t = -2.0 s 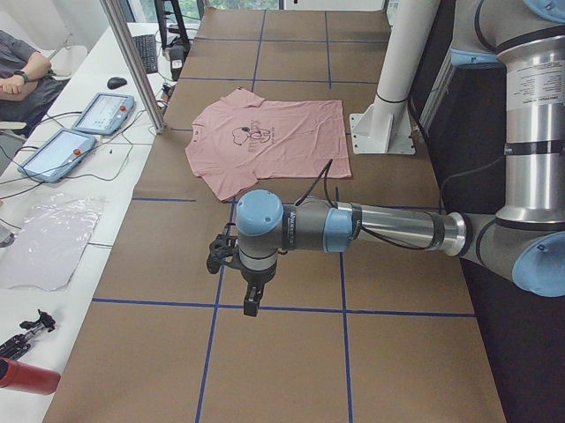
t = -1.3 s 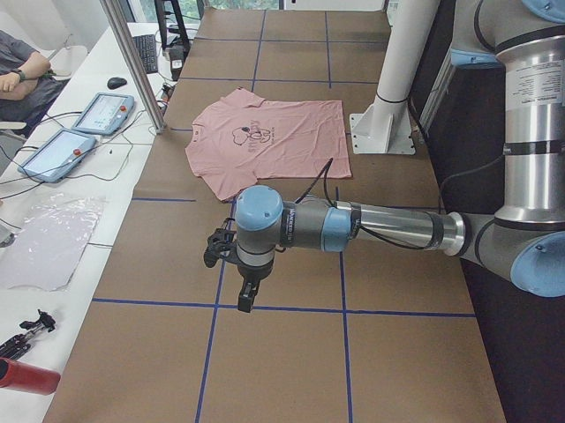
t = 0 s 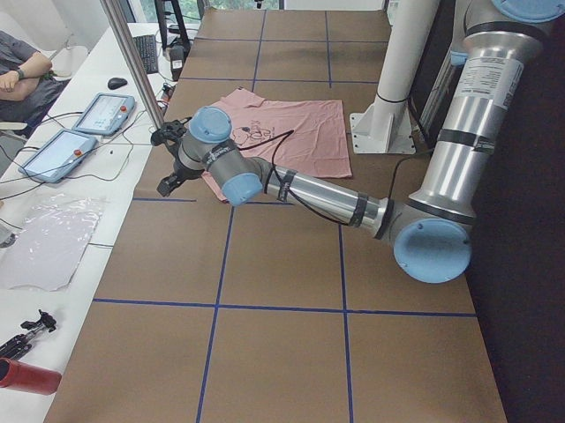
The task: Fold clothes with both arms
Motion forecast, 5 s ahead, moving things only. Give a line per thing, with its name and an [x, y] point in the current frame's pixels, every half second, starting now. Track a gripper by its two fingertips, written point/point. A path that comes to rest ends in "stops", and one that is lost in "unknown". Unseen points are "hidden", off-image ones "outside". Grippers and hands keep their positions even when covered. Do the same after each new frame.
robot's left gripper: [168, 191]/[191, 174] [195, 174]/[210, 158] [202, 172]/[213, 156] [202, 173]/[214, 156] [202, 173]/[214, 156] [202, 172]/[214, 155] [202, 173]/[215, 157] [202, 173]/[215, 157] [202, 174]/[215, 157] stops
robot's right gripper: [257, 9]/[255, 2] [250, 28]/[251, 22] [241, 63]/[245, 55] [233, 83]/[237, 76] [236, 89]/[239, 82] [237, 90]/[240, 84] [238, 89]/[239, 87] [236, 89]/[236, 88] [231, 94]/[231, 94] [229, 103]/[230, 102] [224, 99]/[230, 91]

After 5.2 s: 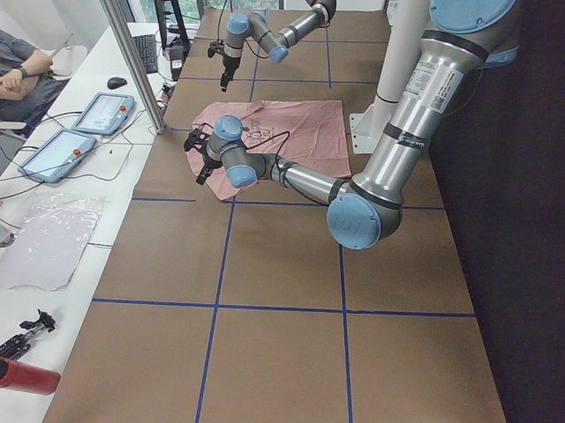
robot's left gripper: [201, 183]/[212, 167] [208, 193]/[213, 181] [214, 199]/[217, 189] [217, 202]/[220, 192] [220, 202]/[222, 194] [222, 197]/[222, 196] [223, 181]/[223, 181] [235, 152]/[235, 152] [233, 148]/[233, 147] [229, 147]/[229, 146] [236, 142]/[240, 133]
robot's right gripper: [224, 89]/[230, 79] [228, 72]/[230, 63] [229, 70]/[231, 61] [229, 70]/[231, 60] [229, 70]/[231, 60] [229, 69]/[231, 60] [229, 70]/[231, 60] [229, 70]/[231, 61] [229, 70]/[231, 61] [230, 71]/[231, 62] [236, 78]/[238, 69]

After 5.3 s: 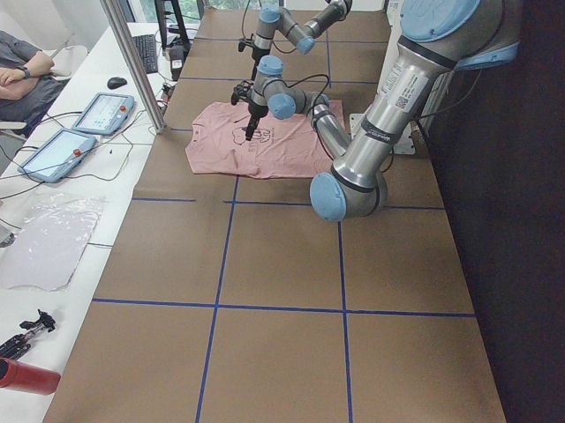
robot's left gripper: [250, 140]/[256, 125] [285, 146]/[288, 129] [317, 157]/[314, 143] [336, 167]/[332, 157] [342, 176]/[339, 166] [347, 177]/[344, 168] [347, 176]/[346, 171] [347, 175]/[346, 173] stops
robot's right gripper: [255, 88]/[258, 80] [301, 95]/[305, 87] [324, 95]/[328, 89] [329, 97]/[333, 93] stops

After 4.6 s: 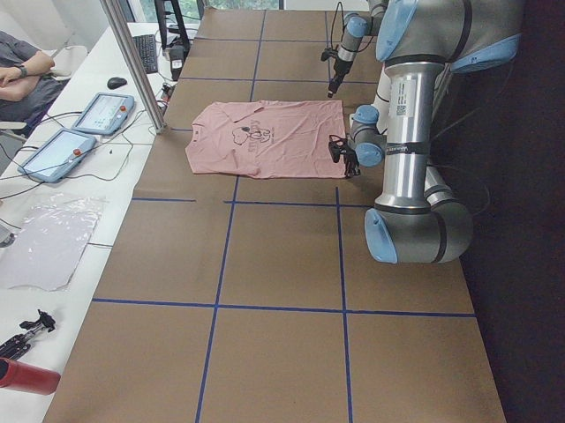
pink printed T-shirt: [268, 140] [268, 140] [268, 140] [268, 140] [268, 140] [268, 140] [268, 140] [268, 140] [268, 139] [276, 138] [285, 136]
robot's left gripper: [347, 178]/[346, 175] [347, 177]/[347, 176] [347, 176]/[347, 176] [347, 176]/[347, 175] [348, 176]/[348, 175] [348, 176]/[348, 176] [348, 176]/[348, 175] [348, 176]/[348, 175] [348, 174]/[348, 174] [350, 165]/[350, 164] [365, 118]/[365, 118]
robot's right gripper: [329, 97]/[333, 93] [329, 98]/[333, 93] [330, 102]/[334, 97] [334, 104]/[336, 100] [335, 104]/[338, 100] [336, 104]/[339, 99] [337, 104]/[340, 100] [338, 102]/[338, 102] [336, 101]/[336, 101] [335, 93]/[335, 93] [343, 65]/[343, 65]

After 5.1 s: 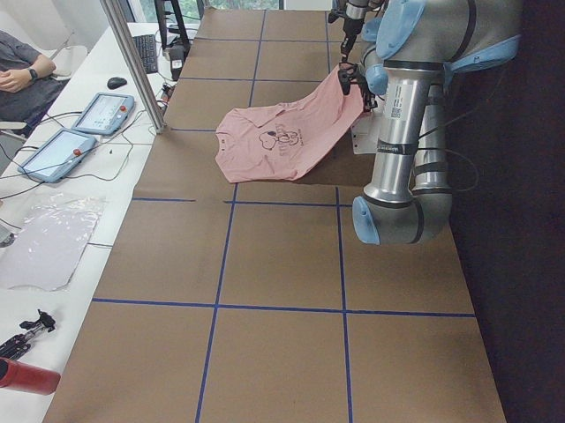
pink printed T-shirt: [286, 136] [280, 140] [274, 144] [269, 146] stops
robot's left gripper: [365, 112]/[365, 112] [345, 110]/[345, 109] [297, 127]/[297, 127] [252, 148]/[252, 148] [224, 182]/[226, 178] [224, 184]/[232, 169] [261, 173]/[265, 155] [290, 175]/[290, 164] [299, 179]/[299, 169] [302, 175]/[302, 175] [308, 181]/[308, 181]
robot's right gripper: [343, 62]/[343, 62] [334, 56]/[334, 56] [293, 76]/[293, 76] [257, 85]/[257, 85] [230, 104]/[233, 101] [225, 101]/[232, 91] [235, 90]/[241, 81] [238, 88]/[244, 79] stops

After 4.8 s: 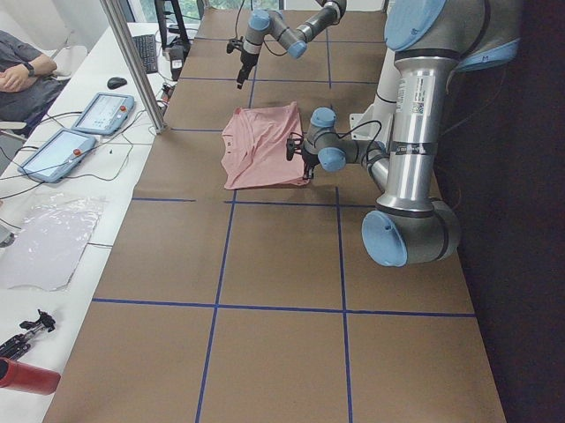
pink printed T-shirt: [265, 148] [266, 149] [267, 150] [267, 150] [266, 150] [251, 156] [231, 163] [220, 169] stops
robot's left gripper: [305, 179]/[305, 179] [310, 183]/[310, 179] [311, 187]/[311, 176] [311, 184]/[311, 181] [308, 182]/[308, 182] [263, 189]/[263, 189] [199, 192]/[199, 192] [169, 207]/[169, 207] [164, 214]/[176, 207] [163, 211]/[180, 201] [163, 211]/[180, 200]
robot's right gripper: [239, 88]/[245, 79] [239, 88]/[245, 78] [239, 88]/[245, 79] [240, 88]/[246, 79] [240, 88]/[246, 79] [240, 88]/[246, 79] [239, 88]/[245, 79] [238, 89]/[243, 81] [242, 98]/[246, 89] [242, 116]/[247, 105] [247, 132]/[252, 121]

